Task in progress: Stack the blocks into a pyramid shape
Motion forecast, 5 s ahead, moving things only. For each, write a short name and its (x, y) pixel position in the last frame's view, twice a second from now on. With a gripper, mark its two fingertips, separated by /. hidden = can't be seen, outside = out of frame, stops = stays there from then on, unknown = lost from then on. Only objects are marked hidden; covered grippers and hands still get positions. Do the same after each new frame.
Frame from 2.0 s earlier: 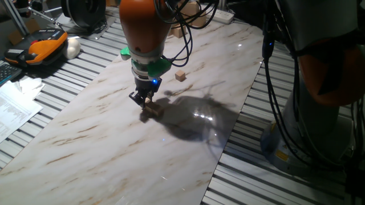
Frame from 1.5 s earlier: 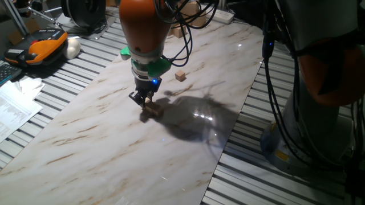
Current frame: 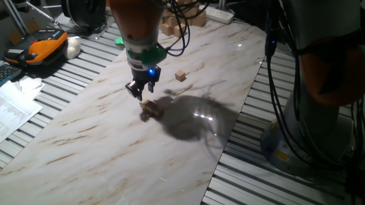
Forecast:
small wooden cube: (180, 76) (180, 76) (180, 76) (180, 76) (180, 76) (180, 76) (180, 76) (180, 76) (179, 75) (173, 74) (161, 80)
gripper: (140, 99)/(150, 92) (142, 91)/(152, 84) (149, 84)/(158, 77) (162, 80)/(171, 73) (171, 75)/(179, 69) (175, 75)/(182, 68) (176, 76)/(184, 70) (178, 78)/(182, 74) (176, 78)/(181, 74) (168, 77)/(173, 73) (159, 81)/(164, 77)

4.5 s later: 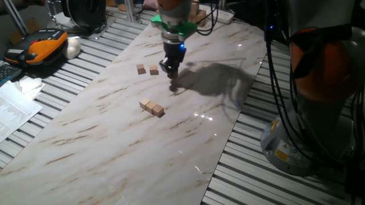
small wooden cube: (173, 74) (161, 80) (156, 84) (154, 87) (153, 89) (153, 94) (153, 99) (153, 102) stops
gripper: (170, 76)/(175, 73) (160, 80)/(165, 76) (152, 86)/(158, 82) (150, 89)/(155, 85) (150, 90)/(155, 85) (149, 96)/(154, 91) (149, 101)/(155, 97) (150, 105)/(156, 100) stops

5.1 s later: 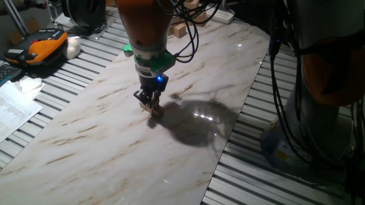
gripper: (149, 105)/(155, 101) (150, 105)/(156, 101) (149, 105)/(156, 101) (149, 105)/(156, 101) (149, 105)/(156, 101) (147, 105)/(157, 98) (145, 98)/(155, 91) (139, 86)/(149, 79) (137, 84)/(147, 77) (139, 84)/(145, 79) (141, 82)/(143, 81)

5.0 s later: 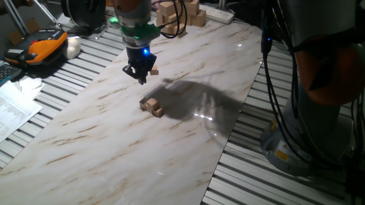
gripper: (141, 82)/(143, 81) (141, 82)/(144, 81) (137, 74)/(142, 70) (142, 70)/(147, 66) (150, 65)/(155, 62) (150, 65)/(156, 63) (148, 67)/(159, 64) (150, 69)/(158, 66) (151, 69)/(159, 67) (149, 69)/(160, 66) (148, 68)/(159, 66)

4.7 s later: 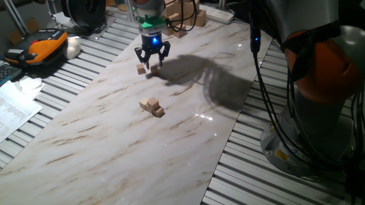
small wooden cube: (153, 70) (153, 70) (153, 70) (151, 70) (147, 73) (143, 81) (141, 89) (140, 90) (140, 91) (142, 93) (144, 95)
gripper: (148, 67)/(159, 64) (148, 69)/(159, 66) (151, 69)/(158, 68) (149, 70)/(155, 68) (143, 72)/(149, 70) (140, 81)/(146, 78) (137, 90)/(143, 86) (137, 90)/(143, 86) (138, 92)/(143, 88) (139, 95)/(144, 91) (141, 98)/(147, 94)

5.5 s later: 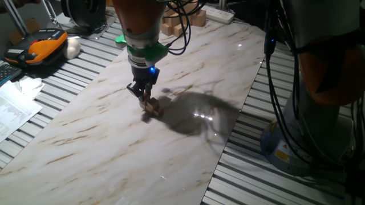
gripper: (142, 99)/(147, 94) (143, 99)/(149, 95) (143, 99)/(149, 95) (143, 100)/(149, 96) (143, 100)/(149, 96) (143, 101)/(149, 96) (142, 103)/(151, 97) (140, 100)/(150, 93) (136, 92)/(147, 85) (132, 86)/(143, 80) (131, 85)/(142, 79)

